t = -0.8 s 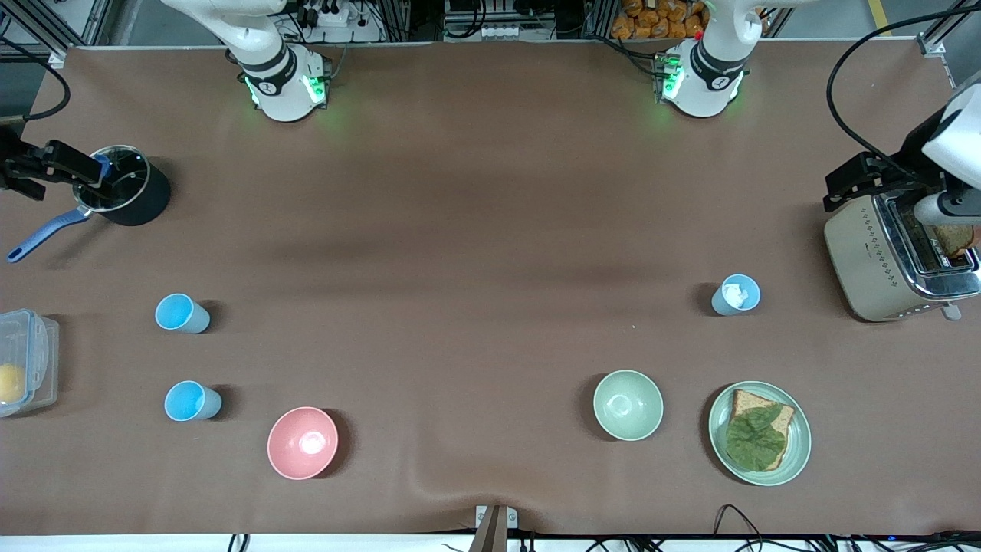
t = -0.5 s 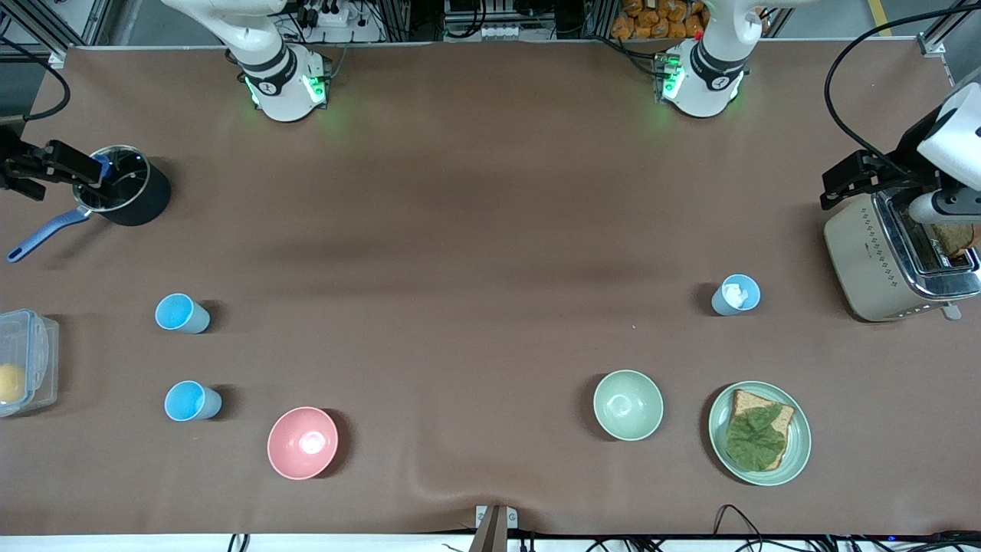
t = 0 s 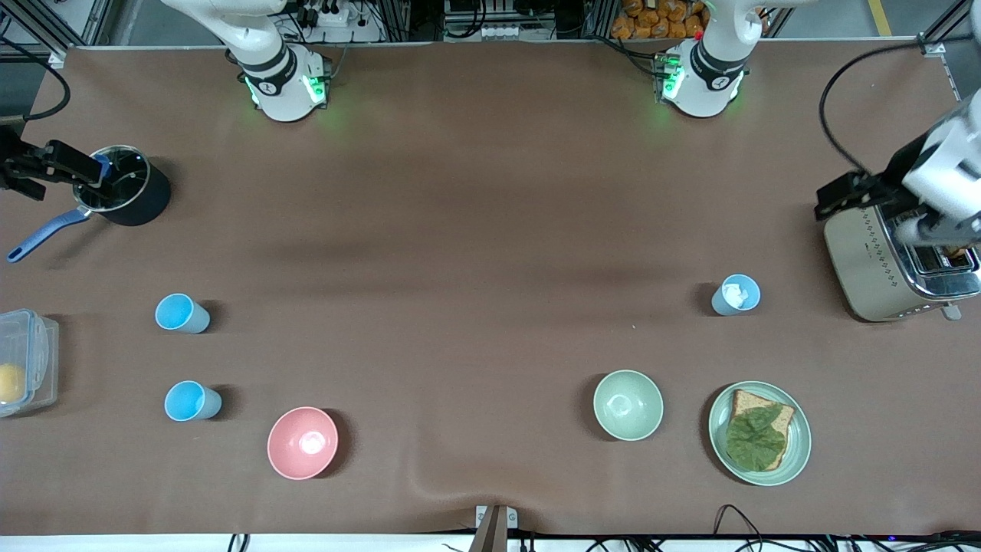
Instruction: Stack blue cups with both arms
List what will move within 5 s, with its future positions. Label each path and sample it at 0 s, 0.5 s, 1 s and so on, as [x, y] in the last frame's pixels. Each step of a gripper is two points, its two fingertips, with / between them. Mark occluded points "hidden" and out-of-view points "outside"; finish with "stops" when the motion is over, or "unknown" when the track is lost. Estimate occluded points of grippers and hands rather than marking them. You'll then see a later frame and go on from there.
pale blue cup with white contents: [736, 296] [736, 296] [736, 296] [736, 296] [734, 297] [667, 293] [568, 276] [482, 248] [468, 239] stops
bright blue cup: [181, 314] [181, 314] [181, 314] [181, 314] [181, 314] [182, 315] [181, 317] [175, 319] [175, 316] [195, 302] [273, 274]
robot's left gripper: [820, 216]/[882, 214] [785, 263]/[835, 258] [744, 279]/[786, 275] [733, 291]/[767, 288] [743, 295]/[749, 295] [703, 307]/[704, 307] [579, 272]/[580, 272] [489, 241]/[491, 241] [473, 242]/[487, 240] [500, 251]/[548, 242] [677, 249]/[735, 239]
robot's right gripper: [48, 195]/[108, 192] [50, 193]/[111, 190] [56, 195]/[115, 193] [120, 212]/[173, 207] [139, 248]/[183, 246] [161, 299]/[202, 292] [165, 312]/[204, 304] [175, 319]/[197, 312] [190, 313]/[192, 312] [212, 296]/[213, 295] [296, 266]/[297, 266]

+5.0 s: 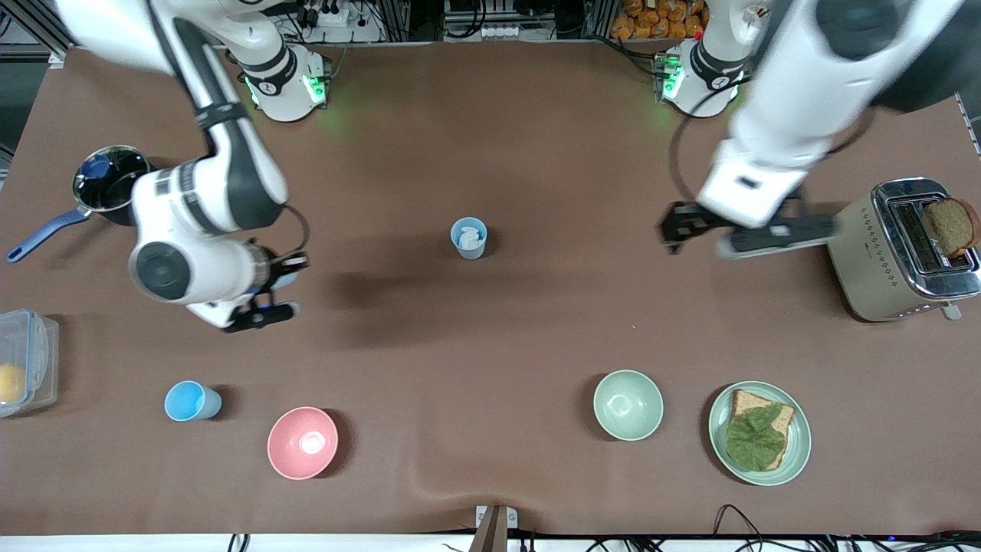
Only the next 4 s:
bright blue cup: [273, 274] hidden hidden hidden [468, 233] stops
robot's left gripper: [674, 249]/[732, 239] [777, 245]/[839, 235] [803, 230]/[867, 223] [807, 227]/[871, 221] [812, 220]/[877, 215] [816, 214]/[882, 207] [824, 205]/[891, 199] [829, 204]/[897, 199] [816, 202]/[881, 199]
robot's right gripper: [294, 266]/[296, 266] [394, 248]/[396, 248] [466, 223]/[467, 224] [477, 228]/[478, 229] [479, 232]/[482, 233] [463, 231]/[497, 243] [350, 258]/[398, 270] [173, 267]/[223, 265] [80, 214]/[140, 213]

